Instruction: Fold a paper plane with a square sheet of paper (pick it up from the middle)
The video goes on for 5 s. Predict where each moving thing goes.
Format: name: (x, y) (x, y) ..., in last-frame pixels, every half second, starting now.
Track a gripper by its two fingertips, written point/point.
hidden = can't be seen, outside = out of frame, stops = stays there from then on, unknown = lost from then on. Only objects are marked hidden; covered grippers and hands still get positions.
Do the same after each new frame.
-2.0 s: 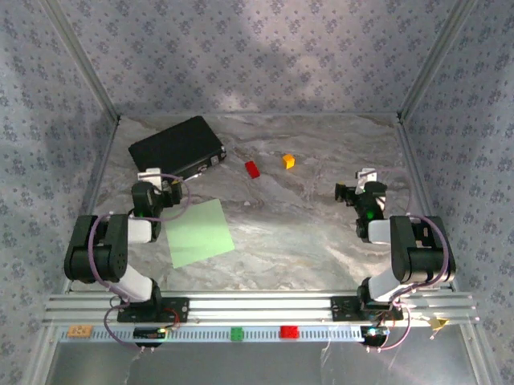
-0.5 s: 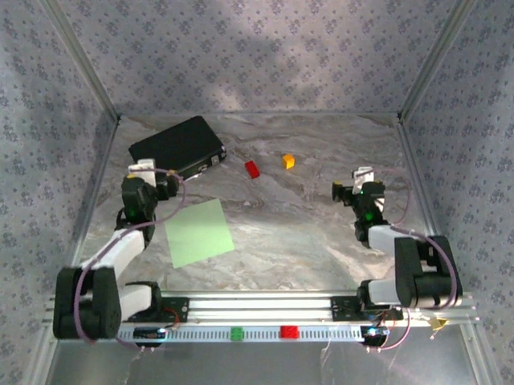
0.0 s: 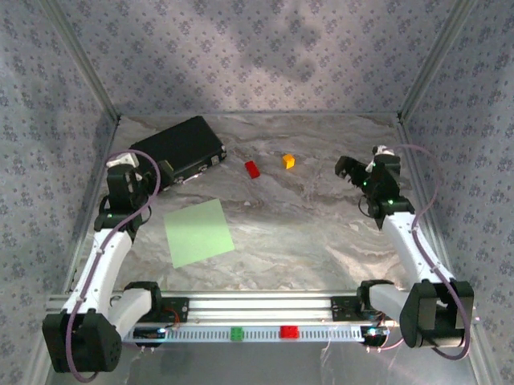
light green sheet of paper: (198, 233) (198, 233) (199, 232) (231, 229) (258, 230) stops
robot's left gripper: (139, 180)/(164, 167) (186, 222)/(208, 210) (191, 233)/(214, 223) (219, 227)/(243, 222) (250, 228)/(276, 227) (246, 222)/(271, 222) (245, 225)/(270, 227) (245, 227)/(271, 228) stops
robot's right gripper: (343, 161)/(367, 173) (306, 195)/(326, 204) (304, 205)/(323, 215) (312, 207)/(332, 220) (315, 210)/(335, 222) (312, 212)/(332, 223) stops

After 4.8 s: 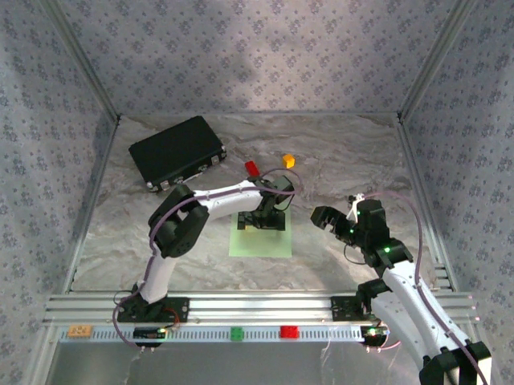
light green sheet of paper: (260, 230) (261, 230) (261, 229) (260, 229) (274, 226) (282, 226) (284, 228) (282, 230) (281, 230) (277, 232) (276, 233)
robot's left gripper: (247, 228)/(274, 229) (248, 228)/(274, 229) (251, 228)/(273, 228) (255, 227)/(264, 228) (269, 221)/(277, 219) (283, 222)/(289, 218) (278, 230)/(284, 226) (279, 223)/(285, 220) (275, 231)/(281, 227) (270, 234)/(277, 230) (269, 234)/(281, 229)

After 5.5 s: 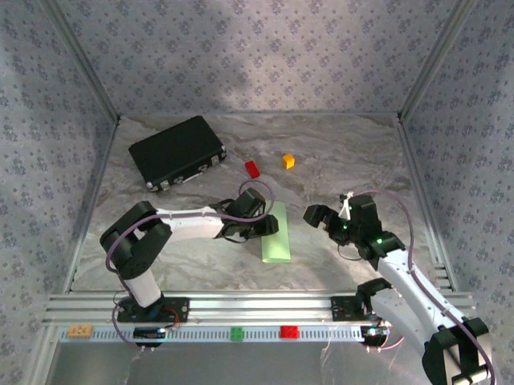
robot's right gripper: (305, 215)/(323, 227) (300, 218)/(319, 231) (299, 225)/(309, 231) (293, 232)/(294, 232) (286, 224)/(288, 224) (286, 223)/(287, 224) (287, 223)/(288, 223) (285, 229)/(286, 229) stops

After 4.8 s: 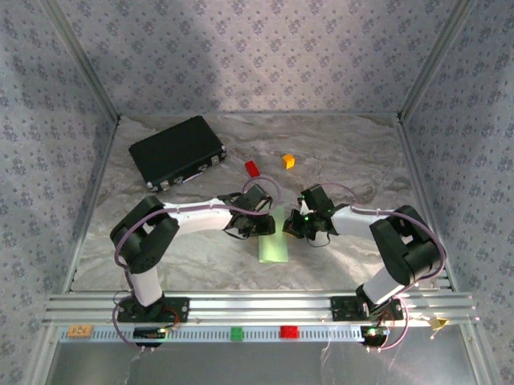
robot's left gripper: (258, 232)/(270, 230) (258, 232)/(269, 230) (258, 232)/(268, 230) (258, 232)/(269, 231) (257, 232)/(269, 231) (257, 232)/(269, 231) (257, 232)/(269, 231) (258, 232)/(272, 230) (276, 213)/(279, 212) (278, 219)/(278, 219) (272, 225)/(272, 225)
robot's right gripper: (284, 231)/(284, 231) (291, 220)/(293, 221) (311, 226)/(313, 227) (310, 226)/(312, 228) (307, 228)/(309, 229) (290, 230)/(290, 230) (276, 229)/(276, 229) (280, 230)/(280, 230) (285, 227)/(285, 227) stops

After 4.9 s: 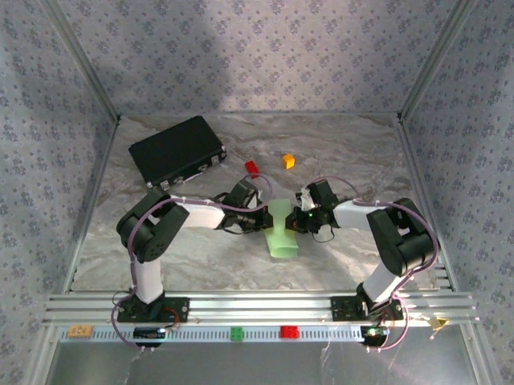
robot's left gripper: (272, 225)/(272, 225) (273, 218)/(273, 218) (272, 216)/(272, 216) (269, 212)/(270, 212) (265, 206)/(265, 206) (260, 200)/(260, 200) (266, 207)/(266, 207) (260, 198)/(260, 198) (270, 218)/(270, 218) (262, 211)/(262, 211) (256, 201)/(256, 201)

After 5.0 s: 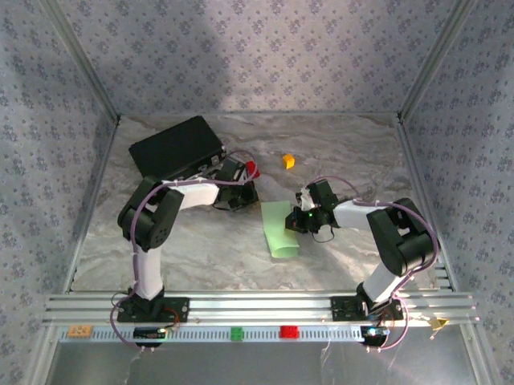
robot's left gripper: (256, 201)/(256, 201) (267, 200)/(267, 200) (265, 204)/(265, 204) (265, 200)/(265, 200) (276, 226)/(276, 226) (271, 234)/(271, 234) (272, 231)/(272, 231) (270, 241)/(270, 241) (271, 239)/(271, 239) (272, 246)/(272, 246) (271, 244)/(271, 244)

